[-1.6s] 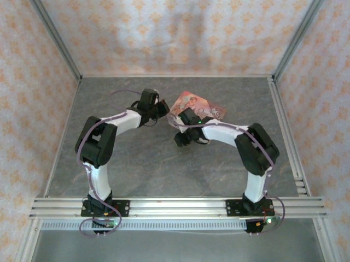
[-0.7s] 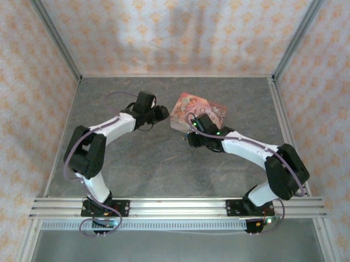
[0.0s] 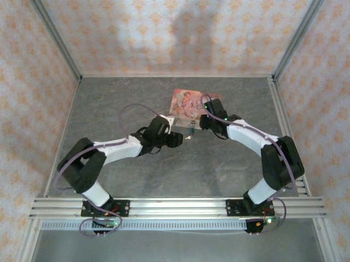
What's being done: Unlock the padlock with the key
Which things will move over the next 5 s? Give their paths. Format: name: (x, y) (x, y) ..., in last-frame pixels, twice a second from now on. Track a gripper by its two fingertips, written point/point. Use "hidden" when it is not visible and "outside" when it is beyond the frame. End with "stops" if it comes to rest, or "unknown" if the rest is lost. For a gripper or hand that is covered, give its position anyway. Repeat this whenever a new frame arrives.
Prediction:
pink illustrated box: (195, 109) (195, 109) (195, 109) (195, 110) (193, 113) (192, 116) (188, 117) (184, 116) (179, 116) (175, 117) (170, 118)
key with blue tag: (191, 132) (191, 137) (191, 140) (192, 140) hidden hidden hidden hidden hidden hidden hidden
small brass padlock: (193, 123) (193, 123) (192, 122) (192, 123) (187, 125) (182, 127) (177, 128) (173, 128) (168, 128) (164, 129) (159, 130)
robot's left gripper: (174, 136)/(182, 138) (184, 134)/(192, 134) (185, 133)/(193, 133) (189, 130)/(193, 130) (189, 131)/(190, 131) (182, 134)/(183, 134) (181, 135)/(182, 134) (179, 133)/(179, 132) (170, 130)/(171, 130) (165, 131)/(166, 131) (163, 131)/(164, 131)
robot's right gripper: (203, 122)/(208, 122) (213, 100)/(221, 102) (213, 95)/(221, 97) (212, 90)/(220, 91) (207, 82)/(215, 84) (203, 97)/(210, 99) (198, 106)/(206, 106) (194, 118)/(200, 117) (188, 118)/(194, 117) (183, 118)/(189, 117) (182, 119)/(188, 118)

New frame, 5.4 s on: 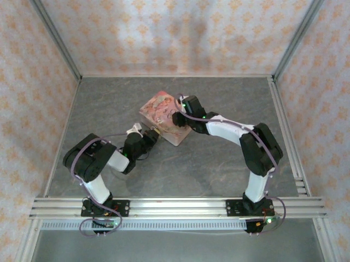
pink illustrated box: (168, 118) (172, 118) (177, 118) (178, 117) (180, 117) (181, 116) (182, 115) (180, 115) (179, 114) (177, 114) (174, 114)
small brass padlock: (157, 130) (158, 128) (159, 125) hidden hidden hidden (163, 123) (162, 121) (161, 119) (159, 119) (156, 120)
robot's left gripper: (157, 132)/(158, 131) (155, 130)/(155, 129) (161, 127)/(161, 126) (163, 126)/(164, 125) (165, 125)/(165, 124) (164, 122)/(165, 121) (163, 125)/(163, 124) (159, 125)/(160, 124) (159, 122)/(160, 121) (157, 120)/(158, 119) (157, 126)/(158, 126)
robot's right gripper: (177, 119)/(182, 118) (176, 126)/(183, 124) (171, 132)/(187, 125) (171, 133)/(188, 125) (171, 133)/(188, 125) (172, 131)/(188, 125) (172, 131)/(188, 125) (171, 131)/(186, 125) (171, 131)/(186, 125) (169, 130)/(184, 124) (167, 130)/(182, 124)

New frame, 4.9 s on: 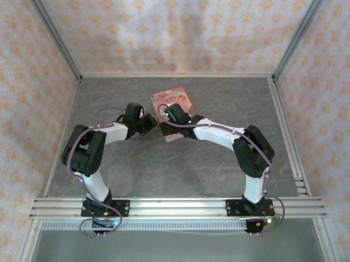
pink illustrated box: (174, 114) (174, 114) (171, 115) (167, 116) (163, 117) (161, 118) (161, 118) (166, 118) (176, 122) (178, 124) (178, 124)
small brass padlock: (156, 120) (156, 120) (154, 121) (150, 124) (147, 126) hidden hidden hidden hidden hidden hidden
robot's left gripper: (155, 123)/(156, 123) (155, 124)/(156, 123) (151, 122)/(152, 121) (148, 127)/(148, 127) (146, 128)/(146, 127) (142, 130)/(143, 130) (132, 131)/(132, 130) (135, 126)/(135, 125) (127, 141)/(129, 139) (119, 144)/(128, 135) (100, 119)/(120, 110)
robot's right gripper: (167, 130)/(182, 124) (167, 130)/(182, 124) (165, 130)/(180, 124) (162, 132)/(177, 125) (161, 133)/(175, 126) (159, 133)/(173, 126) (159, 133)/(173, 126) (162, 132)/(177, 125) (172, 137)/(189, 129) (180, 135)/(198, 127) (218, 107)/(238, 109)

